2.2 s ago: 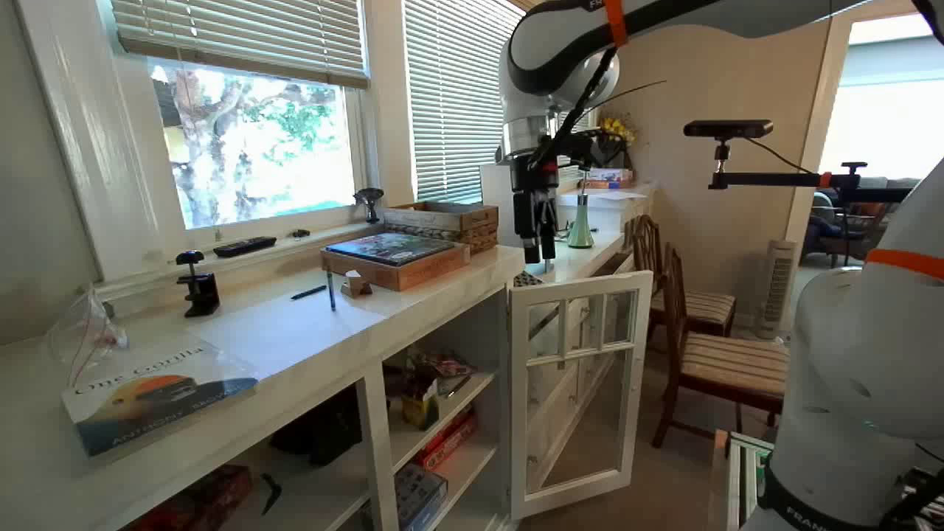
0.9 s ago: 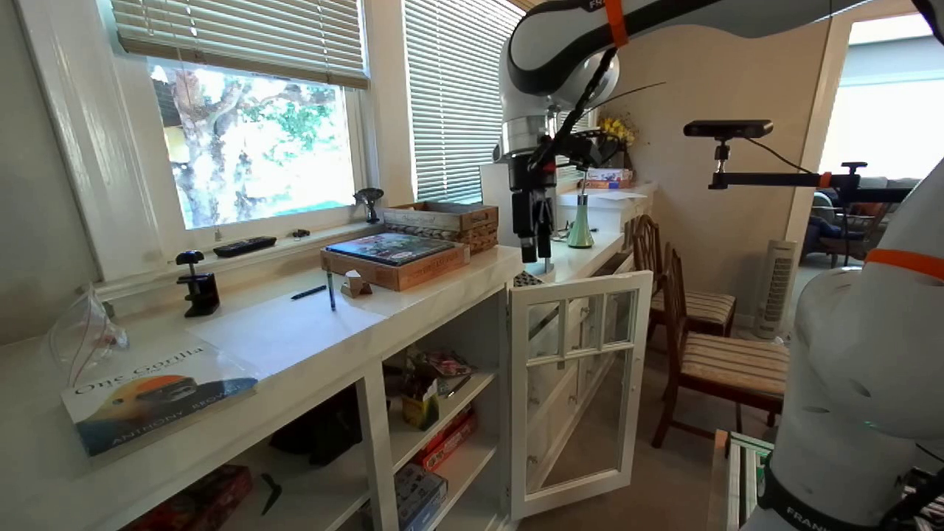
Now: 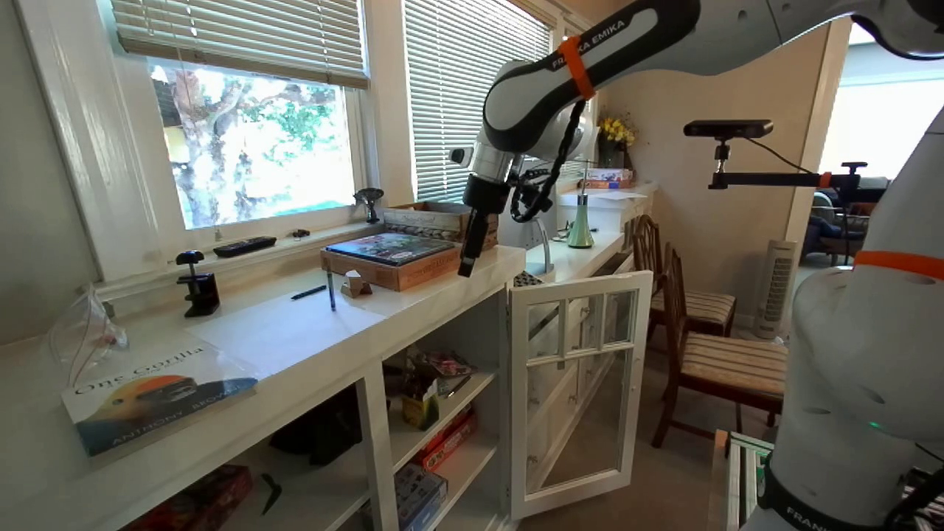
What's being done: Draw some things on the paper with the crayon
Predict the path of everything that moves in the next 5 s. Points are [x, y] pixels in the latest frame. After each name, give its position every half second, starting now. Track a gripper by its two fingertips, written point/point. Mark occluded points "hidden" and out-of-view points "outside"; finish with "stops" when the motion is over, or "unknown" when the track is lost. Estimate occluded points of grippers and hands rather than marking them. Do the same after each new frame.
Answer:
dark crayon pen: [330, 291] [330, 291] [330, 291] [330, 291] [330, 291] [330, 291] [330, 291] [330, 291] [329, 292] [320, 306] [318, 312]
gripper: [465, 260]/[465, 276] [455, 263]/[457, 280] [436, 255]/[437, 273] [401, 274]/[405, 292] [377, 280]/[380, 299] [349, 281]/[351, 301] [340, 291]/[342, 310] [335, 295]/[337, 314] [325, 306]/[326, 319] stops

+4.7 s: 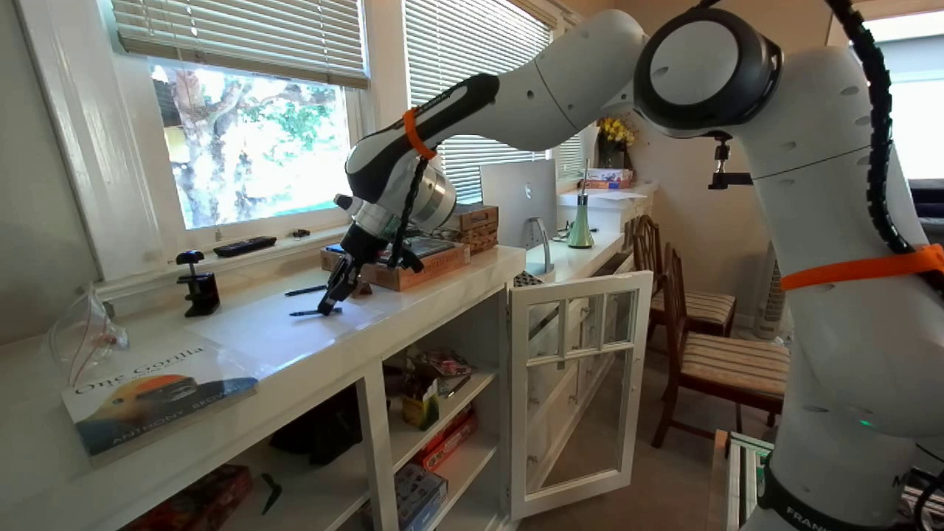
dark crayon pen: [316, 313] [318, 311] [325, 312] [330, 312] [329, 312] [329, 311] [332, 294] [334, 278] [338, 282] [337, 284] [339, 292]
gripper: [324, 312]/[324, 315] [326, 311]/[326, 313] [330, 308]/[333, 316] [335, 299]/[346, 318] [337, 303]/[344, 317] [340, 310]/[341, 312] [343, 297]/[344, 300] [344, 269]/[347, 271] [345, 271]/[349, 273] [340, 273]/[344, 275] [341, 281]/[346, 283]

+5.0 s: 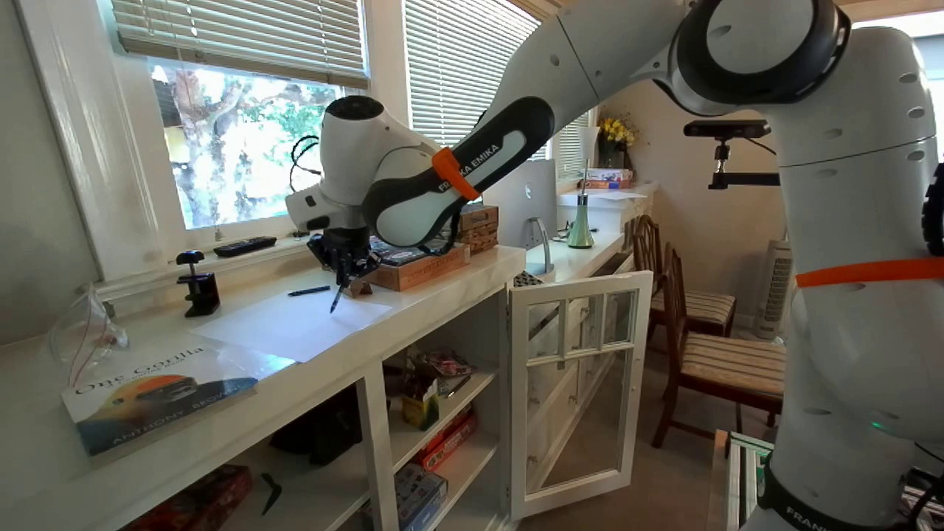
gripper: [341, 281]/[346, 283] [341, 284]/[346, 286] [344, 286]/[349, 287] [353, 288]/[358, 289] [362, 285]/[366, 286] [361, 284]/[366, 285] [353, 284]/[357, 285] [344, 284]/[349, 285] [332, 286]/[337, 288] [336, 283]/[341, 284] [344, 283]/[349, 284]

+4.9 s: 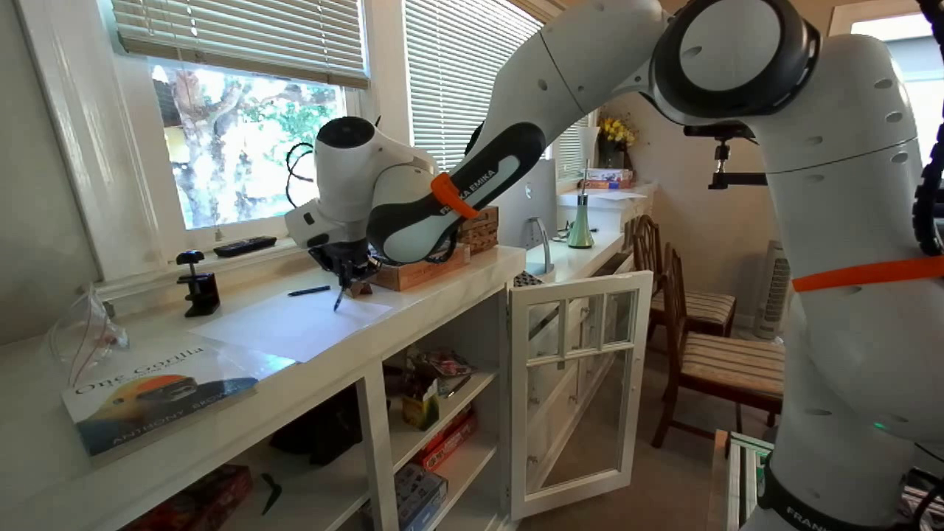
dark crayon pen: [342, 292] [346, 295] [359, 292] [366, 291] [361, 293] [359, 294] [363, 293] [355, 293] [354, 295] [368, 300] [377, 301]
gripper: [343, 282]/[348, 283] [346, 285]/[351, 286] [357, 285]/[362, 286] [369, 280]/[373, 281] [361, 283]/[366, 284] [358, 285]/[363, 286] [367, 284]/[372, 285] [350, 285]/[355, 286] [350, 281]/[354, 282] [346, 266]/[351, 267] [339, 263]/[350, 266]

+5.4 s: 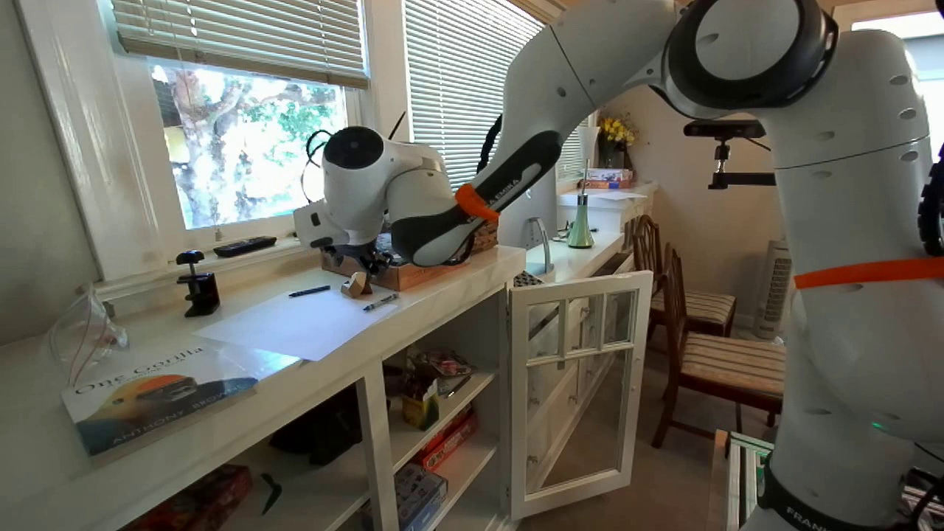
dark crayon pen: [381, 302] [381, 302] [381, 302] [381, 302] [382, 302] [381, 301] [367, 288] [353, 275] [341, 266] [347, 281] [354, 288]
gripper: [340, 264]/[368, 276] [349, 271]/[384, 291] [361, 276]/[395, 294] [374, 283]/[408, 298] [382, 286]/[411, 299] [391, 295]/[401, 300] [393, 296]/[396, 297] [363, 259]/[367, 261] [345, 253]/[349, 255] [347, 269]/[352, 270] [353, 275]/[358, 276]

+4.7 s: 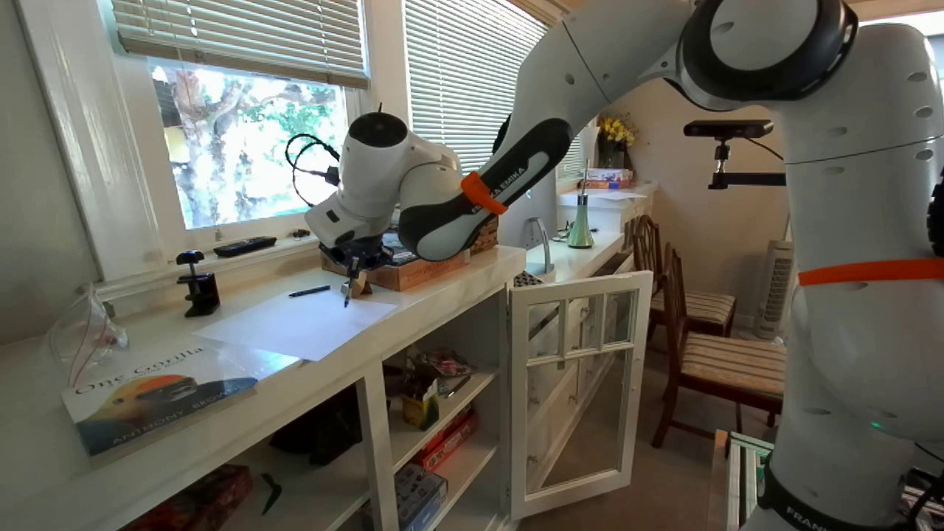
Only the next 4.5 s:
gripper: [350, 273]/[354, 274] [357, 272]/[362, 272] [356, 271]/[361, 272] [357, 276]/[361, 277] [351, 279]/[356, 280] [354, 278]/[359, 278] [369, 272]/[374, 273] [362, 276]/[367, 276] [350, 287]/[355, 287] [360, 278]/[365, 279]

